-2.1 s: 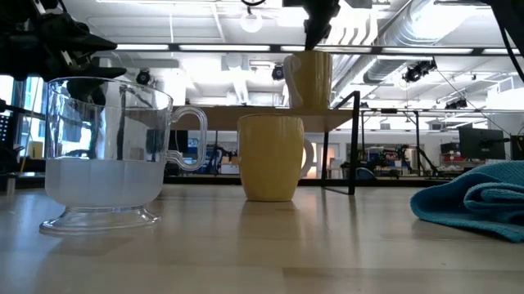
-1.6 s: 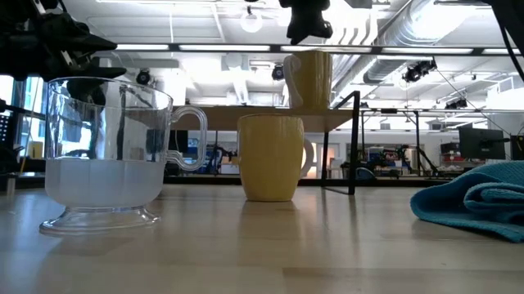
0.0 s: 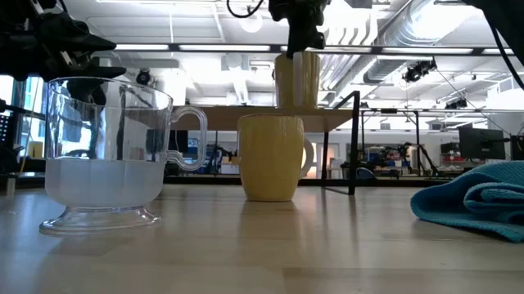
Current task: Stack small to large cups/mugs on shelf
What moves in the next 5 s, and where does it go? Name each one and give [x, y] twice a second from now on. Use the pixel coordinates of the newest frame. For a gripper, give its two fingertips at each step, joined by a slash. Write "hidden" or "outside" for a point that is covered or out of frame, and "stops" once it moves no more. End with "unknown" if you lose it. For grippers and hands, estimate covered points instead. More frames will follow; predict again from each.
right gripper: [289, 58]/[296, 62] [296, 57]/[301, 60] [298, 57]/[303, 60] [297, 55]/[302, 56] [296, 53]/[300, 52] [297, 47]/[300, 46] [305, 19]/[309, 16] [313, 32]/[314, 28] [321, 45]/[319, 40] [329, 57]/[329, 51] [338, 70]/[346, 61]

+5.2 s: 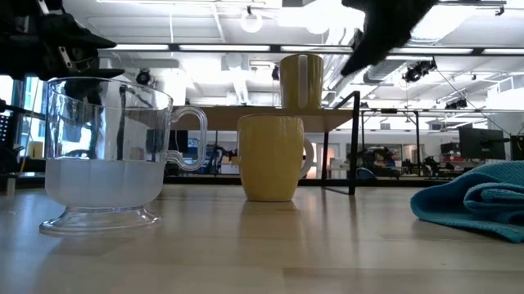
yellow mug with white handle: [301, 82] [296, 81] [291, 81] [287, 81] stops
wooden shelf with black metal frame: [239, 137] [233, 137] [227, 137] [223, 136] stops
right gripper: [341, 75]/[352, 65] [335, 89]/[341, 81] [329, 102]/[329, 97] [324, 114]/[320, 110] [321, 119]/[318, 115] [319, 124]/[316, 120] [312, 124]/[311, 120] [299, 116]/[301, 114] [286, 109]/[290, 108] [273, 100]/[278, 100] [279, 106]/[283, 105]

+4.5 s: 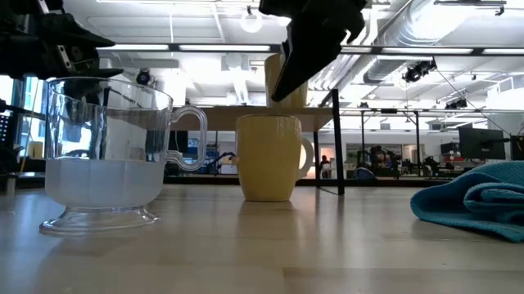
yellow and white mug: [272, 158] [272, 158] [272, 158] [275, 157] [285, 153] [299, 146] [301, 156] [299, 158] stops
right gripper: [273, 100]/[278, 100] [279, 106]/[283, 105] [285, 118]/[282, 115] [288, 123]/[284, 120] [286, 120]/[285, 118] [285, 109]/[289, 108] [280, 121]/[285, 120] [276, 120]/[275, 117] [271, 115]/[264, 109] [302, 103]/[296, 97] [330, 102]/[326, 96]

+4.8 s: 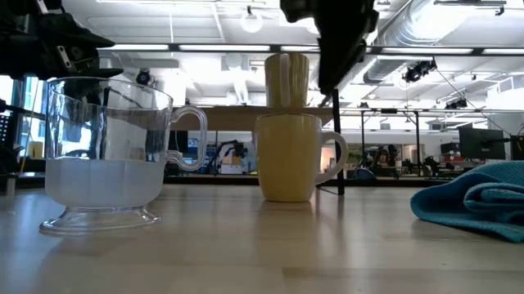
yellow and white mug: [295, 158] [295, 158] [295, 158] [295, 158] [295, 158] [295, 158] [295, 157] [292, 155] [282, 139] [268, 96] [267, 65]
right gripper: [325, 95]/[321, 88] [337, 114]/[334, 108] [338, 126]/[336, 122] [330, 128]/[329, 124] [329, 132]/[329, 128] [330, 140]/[329, 136] [330, 146]/[330, 142] [329, 146]/[331, 142] [318, 130]/[326, 127] [296, 81]/[308, 81] [289, 47]/[305, 48]

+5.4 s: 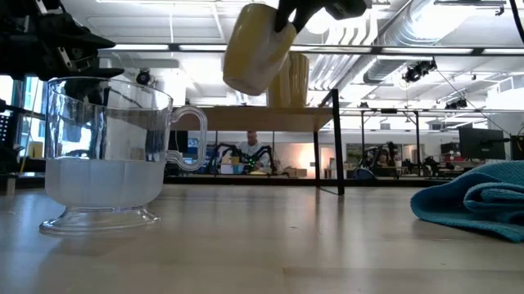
yellow and white mug: [258, 48] [255, 31] [250, 21] [241, 36] [231, 37] [228, 48] [235, 81] [244, 119] [260, 137] [254, 138] [240, 127]
right gripper: [278, 32]/[295, 33] [274, 15]/[290, 18] [269, 6]/[283, 9] [257, 23]/[271, 25] [246, 26]/[260, 30] [245, 35]/[261, 37] [253, 61]/[271, 61] [261, 96]/[280, 94] [274, 114]/[292, 110] [260, 115]/[280, 112] [238, 104]/[257, 106]

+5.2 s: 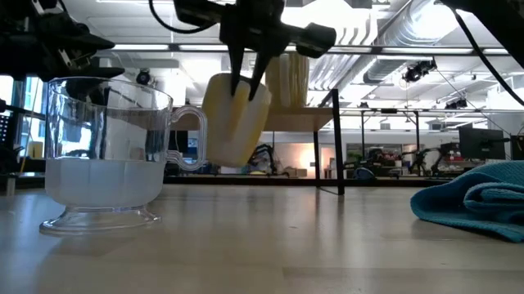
yellow and white mug: [236, 120] [237, 98] [235, 92] [236, 72] [227, 66] [223, 68] [220, 69] [222, 67] [229, 61] [235, 56] [232, 51]
left gripper: [116, 45]/[126, 70] [117, 57]/[111, 83] [120, 59]/[112, 85] stops
right gripper: [232, 96]/[250, 101] [239, 76]/[255, 80] [240, 72]/[255, 77] [242, 54]/[257, 60] [233, 52]/[247, 58] [228, 55]/[241, 61] [226, 58]/[237, 65] [228, 56]/[239, 63] [235, 51]/[246, 57] [242, 45]/[252, 51] [239, 39]/[251, 46]

